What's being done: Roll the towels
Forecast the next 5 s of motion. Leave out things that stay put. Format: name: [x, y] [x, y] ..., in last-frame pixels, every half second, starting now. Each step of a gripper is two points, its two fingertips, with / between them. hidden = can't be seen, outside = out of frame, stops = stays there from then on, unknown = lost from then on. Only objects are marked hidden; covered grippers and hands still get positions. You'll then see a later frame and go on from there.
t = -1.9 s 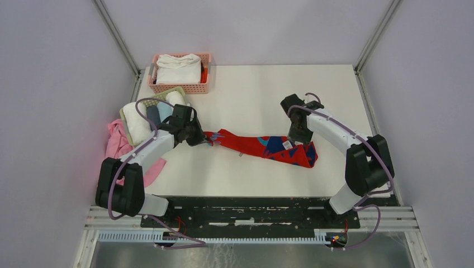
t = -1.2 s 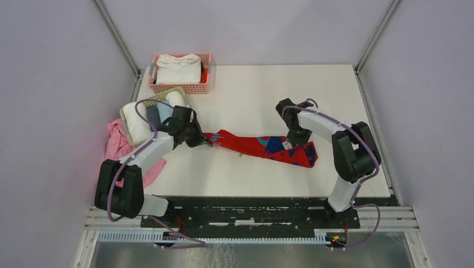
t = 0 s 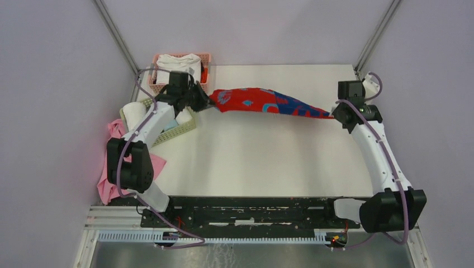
red and blue patterned towel: [265, 102] [271, 153] [271, 154] [271, 154] [271, 154] [268, 152] [261, 148] [261, 148] [262, 147] [262, 140] [261, 130]
robot's left gripper: [215, 104]/[215, 104] [204, 157]/[212, 152] [202, 131]/[212, 128] [209, 124]/[215, 124] [211, 128]/[216, 129] [214, 128]/[214, 128] [210, 118]/[211, 118] [210, 118]/[210, 118] [210, 118]/[210, 118] [210, 116]/[210, 116] [211, 98]/[211, 98]
robot's right gripper: [344, 116]/[344, 116] [328, 161]/[333, 163] [322, 142]/[334, 146] [312, 141]/[323, 145] [311, 140]/[322, 143] [303, 132]/[315, 135] [310, 109]/[320, 108] [315, 123]/[321, 122] [313, 128]/[317, 127] [317, 124]/[317, 124] [322, 108]/[322, 108]

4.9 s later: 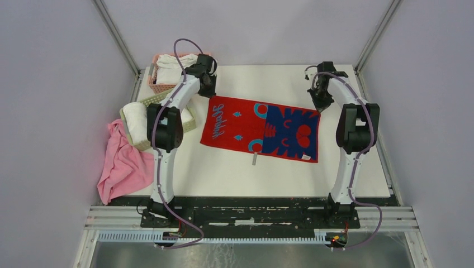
red and blue patterned towel: [261, 129] [261, 133] [261, 138] [260, 140] [259, 141] [257, 143] [256, 144] [257, 144] [259, 144] [262, 146] [266, 147]
robot's left gripper: [211, 97]/[211, 97] [207, 103]/[207, 103] [202, 120]/[203, 120] [202, 131]/[202, 131] [201, 130]/[202, 130] [196, 144]/[201, 144] [197, 135]/[207, 133] [204, 141]/[213, 139] [205, 144]/[214, 141] [234, 153]/[242, 150] [226, 146]/[233, 143]
robot's right gripper: [320, 112]/[320, 112] [323, 112]/[323, 112] [322, 130]/[322, 130] [321, 144]/[321, 144] [321, 146]/[321, 146] [319, 153]/[323, 154] [312, 144]/[321, 147] [311, 149]/[321, 152] [315, 148]/[315, 148] [341, 141]/[341, 141] [304, 130]/[304, 130]

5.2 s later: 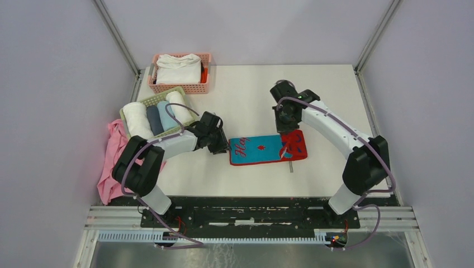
red and blue patterned towel: [268, 148] [265, 148] [264, 149] [263, 149] [261, 149] [262, 150] [263, 150] [263, 150] [261, 150] [258, 150] [256, 151]
robot's left gripper: [227, 151]/[231, 149] [230, 151]/[231, 151] [230, 152]/[231, 151] [220, 151]/[226, 149] [229, 148]/[235, 145] [234, 151]/[240, 149] [238, 150]/[244, 147] [244, 146]/[244, 146] [241, 142]/[241, 142] [231, 155]/[231, 155] [220, 154]/[225, 152]
robot's right gripper: [282, 133]/[282, 133] [253, 137]/[253, 137] [246, 146]/[246, 146] [252, 145]/[260, 143] [277, 146]/[287, 146] [277, 143]/[289, 143] [278, 143]/[290, 143] [281, 143]/[292, 143] [281, 142]/[293, 142] [282, 153]/[293, 153] [280, 144]/[289, 144]

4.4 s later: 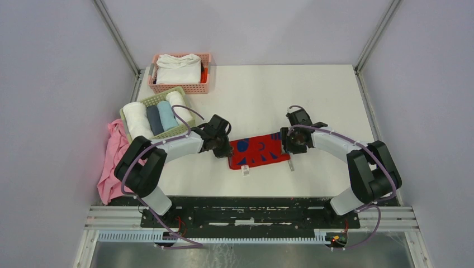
red and blue patterned towel: [258, 150] [257, 151] [255, 152] [256, 149] [258, 144] [255, 143] [249, 142] [250, 141] [251, 139] [249, 142] [247, 145]
robot's left gripper: [233, 154]/[233, 154] [221, 156]/[226, 155] [223, 158]/[227, 157] [237, 122]/[243, 121] [228, 120]/[246, 117] [243, 141]/[255, 138] [219, 124]/[234, 118] [196, 131]/[211, 123] [203, 160]/[216, 149] [215, 166]/[226, 154] [223, 162]/[228, 156]
robot's right gripper: [282, 152]/[292, 152] [282, 149]/[292, 148] [270, 139]/[275, 139] [272, 160]/[277, 161] [279, 150]/[285, 150] [274, 159]/[276, 159] [257, 160]/[265, 158] [250, 166]/[257, 158] [250, 168]/[253, 163] [246, 166]/[246, 166] [238, 169]/[238, 169]

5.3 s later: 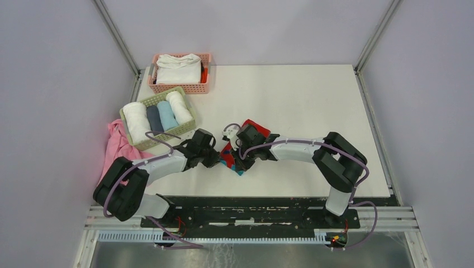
robot's left gripper: [221, 158]/[222, 158] [207, 157]/[215, 147] [213, 163]/[221, 155] [223, 156]/[225, 153] [224, 154]/[226, 151] [225, 154]/[227, 151] [221, 159]/[226, 150] [226, 154]/[231, 146] [229, 151]/[230, 150] [226, 153]/[226, 153] [225, 155]/[225, 154]
robot's right gripper: [236, 169]/[236, 169] [233, 167]/[233, 167] [236, 164]/[236, 164] [237, 162]/[237, 162] [234, 162]/[240, 156] [239, 163]/[241, 160] [243, 161]/[243, 161] [241, 164]/[241, 164] [245, 164]/[245, 164] [242, 164]/[247, 159] [238, 171]/[242, 164]

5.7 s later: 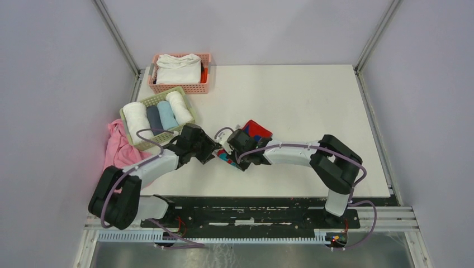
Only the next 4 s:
robot's left gripper: [214, 155]/[221, 146] [210, 157]/[218, 146] [223, 161]/[232, 151] [231, 156]/[233, 153] [228, 156]/[230, 154] [227, 157]/[229, 155] [220, 163]/[222, 161] [210, 159]/[219, 149] [215, 163]/[224, 153]
robot's right gripper: [237, 165]/[237, 165] [243, 166]/[243, 166] [246, 165]/[246, 165] [248, 164]/[249, 164] [242, 167]/[248, 160] [240, 172]/[244, 164] [240, 167]/[241, 166] [239, 171]/[239, 171] [239, 167]/[239, 167]

